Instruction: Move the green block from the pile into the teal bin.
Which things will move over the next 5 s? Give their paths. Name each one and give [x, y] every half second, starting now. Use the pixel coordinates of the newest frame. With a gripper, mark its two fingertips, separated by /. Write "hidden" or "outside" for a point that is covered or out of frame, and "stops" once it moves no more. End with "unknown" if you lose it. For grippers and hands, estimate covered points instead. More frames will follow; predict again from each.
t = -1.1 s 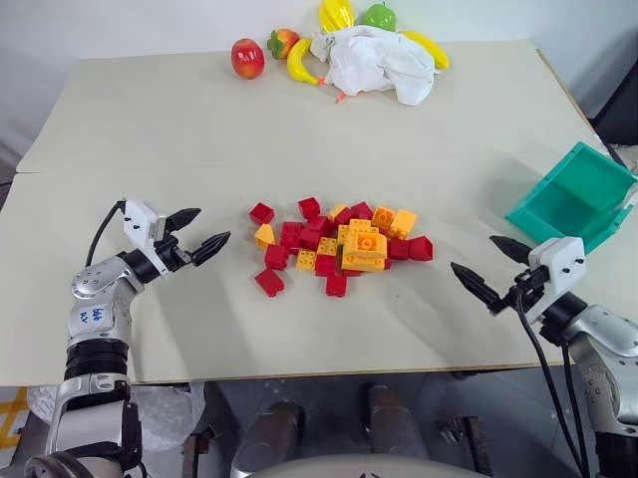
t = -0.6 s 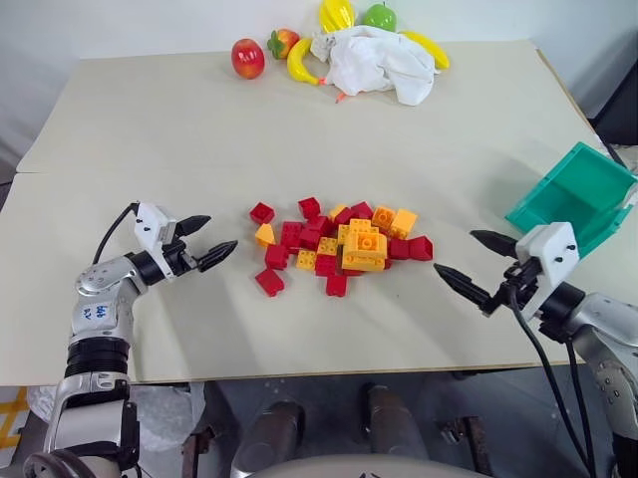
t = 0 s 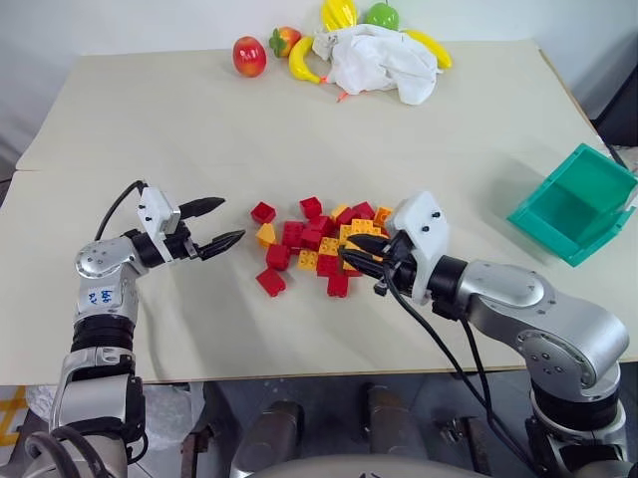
green block: hidden hidden hidden [347, 239] [352, 238] [353, 238] [378, 230] [437, 211] [497, 192] [554, 185] [559, 204]
yellow curved block: [365, 253] hidden [372, 297] [372, 292] [377, 291] stops
yellow rectangular block: [358, 236] hidden [360, 262] [365, 259] [370, 258] [372, 255] [375, 252] stops
yellow sloped block: [362, 229] [354, 228] hidden hidden [414, 225] [404, 224] hidden hidden [404, 220] stops
yellow cube block: hidden [389, 219] [396, 218] hidden [439, 212] stops
small yellow square block: [384, 218] [371, 216] hidden [373, 213] [379, 212] [379, 212] hidden hidden [385, 198] stops
red square block: hidden hidden hidden [373, 232] [379, 231] [379, 231] hidden hidden [381, 215] stops
left gripper: [225, 200]/[245, 231] [234, 211]/[249, 250] [238, 213]/[251, 258] [244, 212]/[256, 257] [249, 212]/[260, 257] [251, 213]/[262, 258] [265, 209]/[276, 255] [292, 201]/[303, 247] [319, 192]/[329, 240] [329, 185]/[341, 230] [298, 185]/[312, 228]
right gripper: [347, 237]/[339, 252] [306, 224]/[298, 241] [345, 214]/[339, 231] [424, 218]/[414, 237] [462, 220]/[442, 249] [420, 214]/[395, 256] [392, 213]/[370, 254] [447, 196]/[427, 228] [502, 180]/[483, 202] [554, 168]/[529, 191] [543, 172]/[504, 206]

